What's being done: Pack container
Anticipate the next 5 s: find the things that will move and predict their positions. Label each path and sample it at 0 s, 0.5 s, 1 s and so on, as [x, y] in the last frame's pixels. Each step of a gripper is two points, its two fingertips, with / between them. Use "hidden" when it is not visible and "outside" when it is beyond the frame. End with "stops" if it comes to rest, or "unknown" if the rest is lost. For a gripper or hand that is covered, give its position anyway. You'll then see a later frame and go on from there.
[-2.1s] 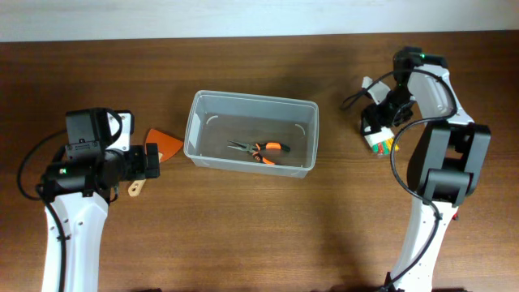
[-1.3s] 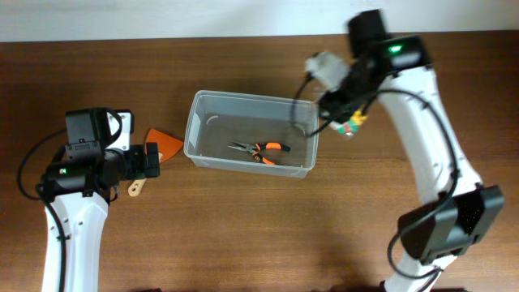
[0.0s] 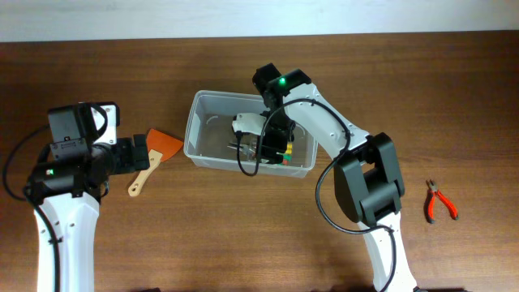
robot's right gripper: [262, 165]/[265, 139] [280, 132]/[289, 111] [290, 124]/[300, 108] [289, 120]/[299, 104] [289, 115]/[300, 97] [290, 125]/[304, 105] [340, 95]/[377, 71] [429, 144]/[479, 158] [440, 190]/[484, 214] [422, 193]/[458, 215] [406, 185]/[442, 203]

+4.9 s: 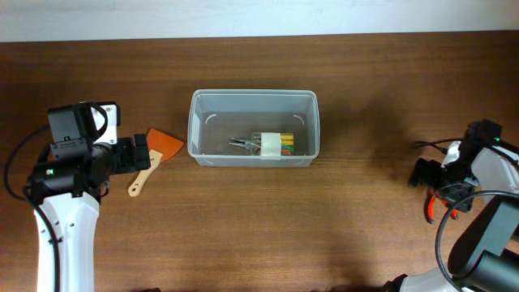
red-handled cutting pliers: [440, 202] [440, 202] [440, 202] [431, 199] [430, 197] [424, 180] hidden [285, 138] [273, 132] [268, 130] [267, 129]
robot's left gripper: [99, 153]/[144, 148] [99, 154]/[145, 148] [99, 154]/[145, 149] [99, 154]/[145, 149] [99, 154]/[145, 149] [99, 154]/[145, 149] [99, 154]/[145, 149] [100, 154]/[145, 149] [100, 155]/[145, 150] [84, 148]/[135, 148] [138, 148]/[174, 159]
robot's right gripper: [409, 186]/[445, 204] [404, 186]/[439, 203] [406, 191]/[433, 204] [416, 196]/[423, 200] [419, 197]/[420, 197] [411, 176]/[411, 176] [327, 122]/[327, 121] [273, 139]/[273, 139] [269, 149]/[278, 132] [300, 78]/[333, 52] [397, 55]/[445, 48]

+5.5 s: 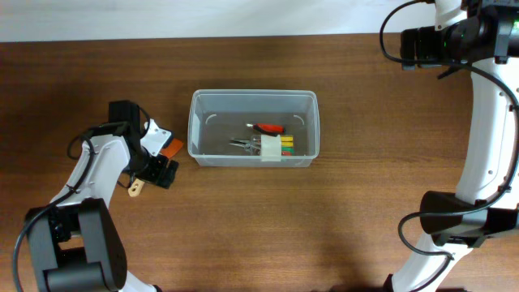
orange scraper with wooden handle: [155, 159] [155, 159] [155, 159] [155, 159] [155, 159] [155, 159] [158, 159] [159, 160] [156, 151] [149, 111] [215, 93]
robot's left gripper: [139, 169]/[173, 180] [138, 164]/[171, 176] [133, 165]/[166, 176] [133, 168]/[165, 179] [135, 169]/[166, 179] [141, 172]/[161, 179] [148, 175]/[156, 178] [150, 177]/[156, 179] [149, 169]/[155, 169] [137, 118]/[143, 119] [186, 87]/[191, 90]

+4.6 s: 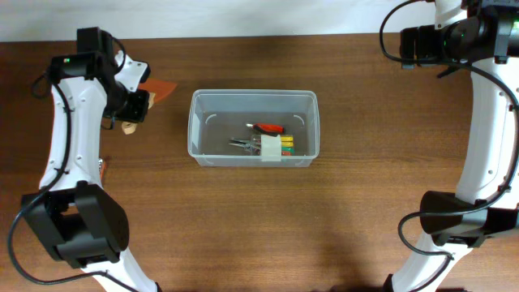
orange scraper with wooden handle: [148, 102] [231, 91] [256, 105] [252, 119] [247, 122] stops
robot's left gripper: [139, 114]/[145, 115] [209, 86]/[214, 91] [238, 119]/[240, 124] [236, 125]/[238, 130] [230, 120]/[238, 136] [124, 89]/[168, 110] [30, 147]/[89, 138] [62, 190]/[112, 181] [77, 186]/[117, 186] [81, 183]/[119, 187] [89, 190]/[125, 194]

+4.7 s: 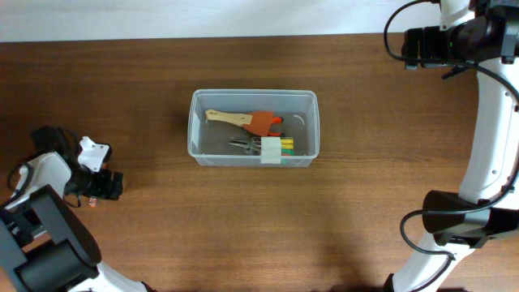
orange rail of metal sockets: [97, 182] [97, 182] [100, 182] [101, 182] [103, 181] [108, 168] [153, 120] [238, 108] [238, 134] [236, 139] [236, 139]
robot's left gripper: [87, 188]/[123, 192] [89, 190]/[124, 193] [98, 191]/[113, 191] [103, 191]/[108, 191] [103, 191]/[108, 191] [105, 180]/[110, 180] [150, 101]/[155, 104] [242, 109]/[243, 113] [231, 132]/[232, 136] [230, 121]/[236, 136] [187, 55]/[218, 82]
robot's right gripper: [403, 53]/[450, 48] [403, 53]/[450, 48] [403, 53]/[450, 48] [403, 53]/[450, 48] [403, 53]/[450, 48] [403, 53]/[450, 48] [402, 54]/[450, 49] [402, 54]/[450, 49] [402, 54]/[450, 49] [402, 54]/[449, 50] [383, 41]/[430, 31]

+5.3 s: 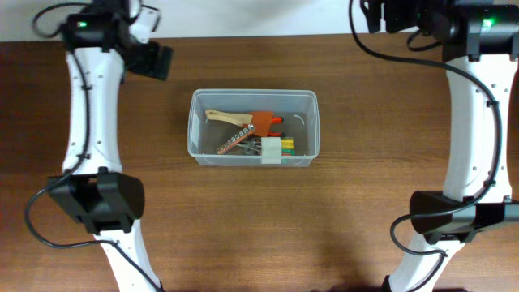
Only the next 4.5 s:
robot's left gripper: [123, 60]/[165, 69] [113, 71]/[156, 76] [107, 80]/[154, 85] [110, 139]/[159, 145] [108, 178]/[160, 182] [110, 182]/[161, 187] stops
robot's right gripper: [357, 5]/outside [366, 44]/[407, 35] [379, 74]/[423, 65] [382, 150]/[429, 141] [383, 185]/[431, 178] [382, 188]/[429, 181] [378, 200]/[426, 192] [364, 184]/[411, 173] [353, 184]/[396, 174] [364, 180]/[407, 176]

